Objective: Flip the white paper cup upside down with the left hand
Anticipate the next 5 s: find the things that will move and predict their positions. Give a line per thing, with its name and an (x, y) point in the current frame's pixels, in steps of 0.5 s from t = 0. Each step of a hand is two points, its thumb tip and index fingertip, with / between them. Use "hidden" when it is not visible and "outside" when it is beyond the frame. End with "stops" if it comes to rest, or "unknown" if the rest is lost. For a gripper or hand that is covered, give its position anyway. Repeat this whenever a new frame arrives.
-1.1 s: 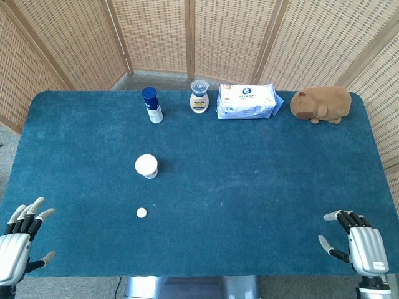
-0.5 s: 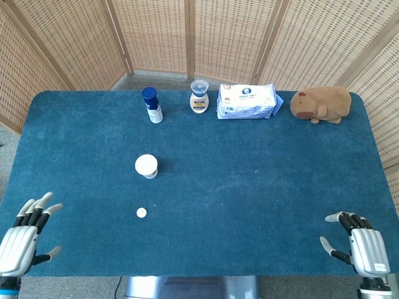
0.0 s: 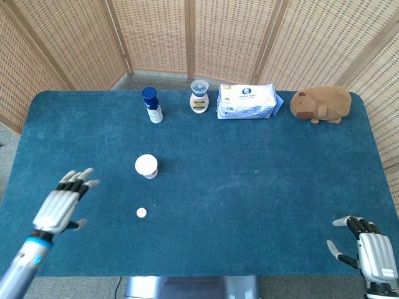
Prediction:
white paper cup: (147, 166) (147, 166) (147, 166) (147, 166) (147, 166) (144, 168) (145, 169) (156, 181) (150, 186) (148, 188) (148, 189)
left robot hand: (85, 221)/(99, 182) (115, 199)/(131, 164) (133, 187)/(149, 153) (140, 182)/(155, 151) (143, 180)/(156, 155) (139, 179)/(150, 162) (138, 179)/(148, 162) (150, 189)/(158, 173) (146, 196)/(157, 167) (144, 198)/(158, 170) (148, 203)/(162, 178)
right robot hand: (328, 241)/(333, 224) (337, 242)/(343, 225) (344, 241)/(351, 226) (348, 240)/(356, 226) (351, 239)/(359, 226) (350, 239)/(358, 225) (350, 240)/(358, 226) (350, 240)/(358, 227) (354, 243)/(363, 228) (357, 244)/(366, 231) (362, 248)/(372, 235)

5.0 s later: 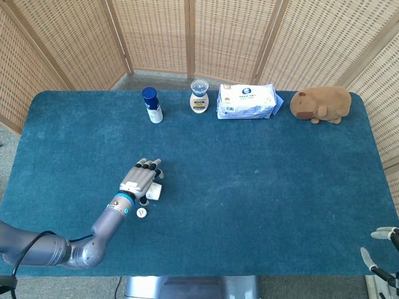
white paper cup: (148, 189) (148, 189) (147, 191) (150, 187) (150, 190) (147, 201) (145, 207) (144, 209) (138, 209) stops
left robot hand: (148, 203)/(162, 178) (150, 204)/(162, 184) (147, 202)/(158, 186) (151, 197)/(160, 179) (152, 198)/(159, 178) (149, 208)/(154, 187) (147, 217)/(152, 195) (146, 220)/(152, 196) (137, 220)/(143, 178) (118, 222)/(123, 176) (81, 238)/(79, 190)
right robot hand: (362, 248)/(372, 235) (367, 250)/(377, 237) (359, 247)/(368, 234) (356, 246)/(365, 233) (351, 244)/(359, 231) (350, 244)/(359, 232) (353, 245)/(362, 233) (357, 246)/(365, 234) (359, 248)/(368, 235) (357, 244)/(365, 231) (340, 237)/(346, 224)

